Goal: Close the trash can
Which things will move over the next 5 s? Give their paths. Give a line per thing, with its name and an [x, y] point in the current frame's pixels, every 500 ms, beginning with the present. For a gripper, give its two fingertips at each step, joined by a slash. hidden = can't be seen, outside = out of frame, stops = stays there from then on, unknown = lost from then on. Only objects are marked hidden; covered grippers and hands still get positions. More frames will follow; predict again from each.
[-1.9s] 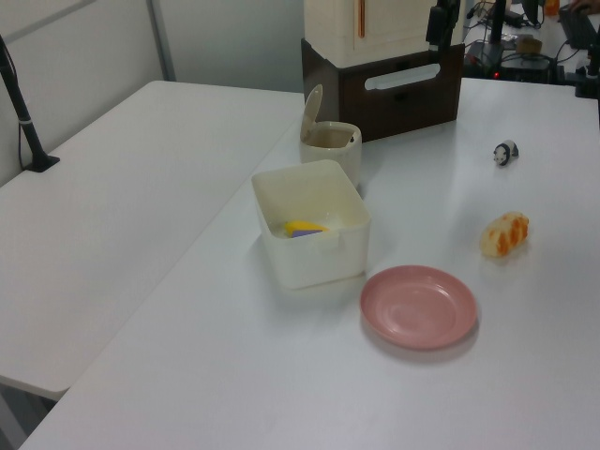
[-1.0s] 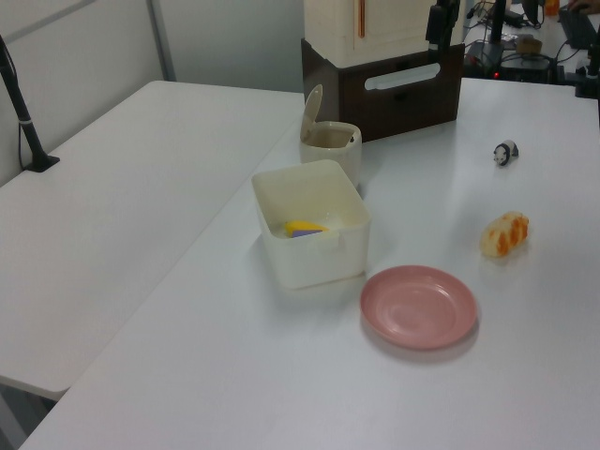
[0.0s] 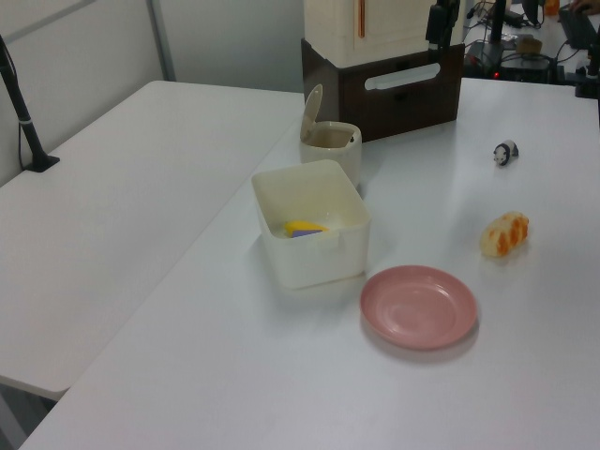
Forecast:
gripper: [443, 48]/[432, 62] [443, 48]/[432, 62] [443, 48]/[432, 61] [443, 48]/[432, 61] [443, 47]/[432, 61] [443, 47]/[432, 61] [441, 48]/[431, 62] [434, 52]/[425, 66] [433, 53]/[425, 67] [427, 59]/[419, 74] [425, 62]/[417, 77]

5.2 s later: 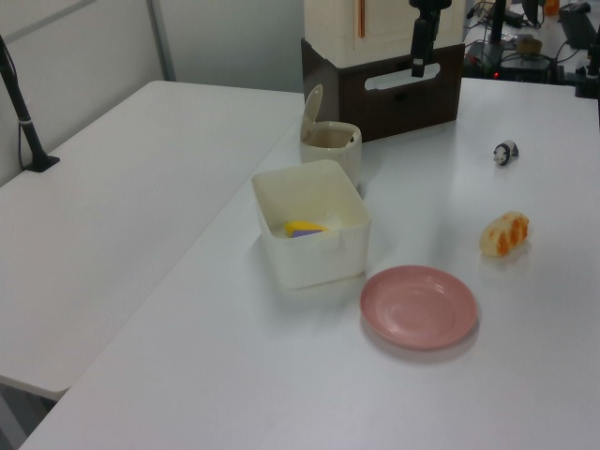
gripper: [425, 62]/[417, 76] [425, 62]/[417, 76] [425, 62]/[417, 76] [425, 62]/[417, 76] [425, 62]/[417, 76] [425, 61]/[417, 75] [425, 51]/[416, 65] [425, 48]/[415, 62] [410, 55]/[407, 60] [365, 57]/[365, 57] [320, 62]/[320, 62]

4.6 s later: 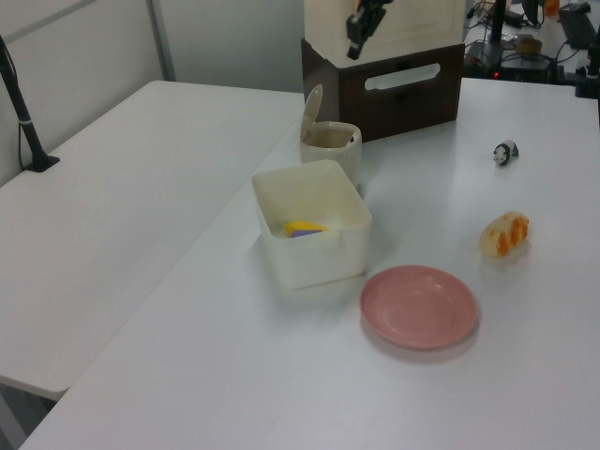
small beige lidded trash can: [330, 153] [330, 153] [330, 153] [330, 153] [331, 154] [331, 155] [331, 155] [331, 157] [330, 157] [324, 158] [319, 160]
gripper: [354, 58]/[354, 58] [315, 65]/[315, 65] [309, 81]/[308, 81] [310, 86]/[310, 87] [317, 96]/[317, 96] [325, 99]/[325, 99] [342, 108]/[342, 109] [353, 126]/[353, 126] [354, 130]/[354, 130] [350, 132]/[350, 132] [338, 129]/[337, 130]

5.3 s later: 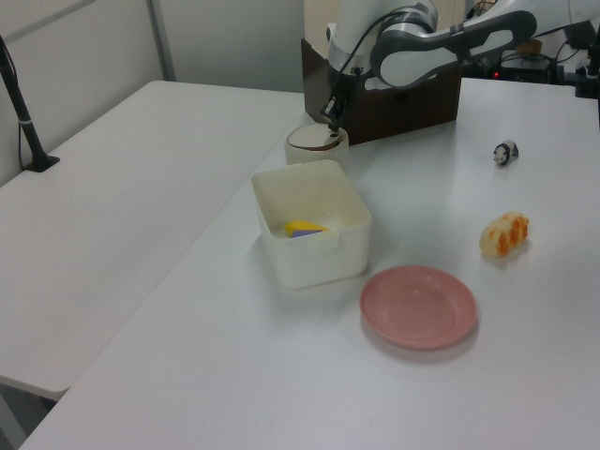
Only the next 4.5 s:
gripper: [334, 128]/[334, 128] [328, 135]/[328, 135] [328, 135]/[328, 135] [333, 138]/[332, 138] [336, 136]/[336, 136] [342, 102]/[341, 102] [402, 65]/[402, 66] [417, 55]/[406, 61] [425, 29]/[410, 40] [439, 26]/[424, 37]

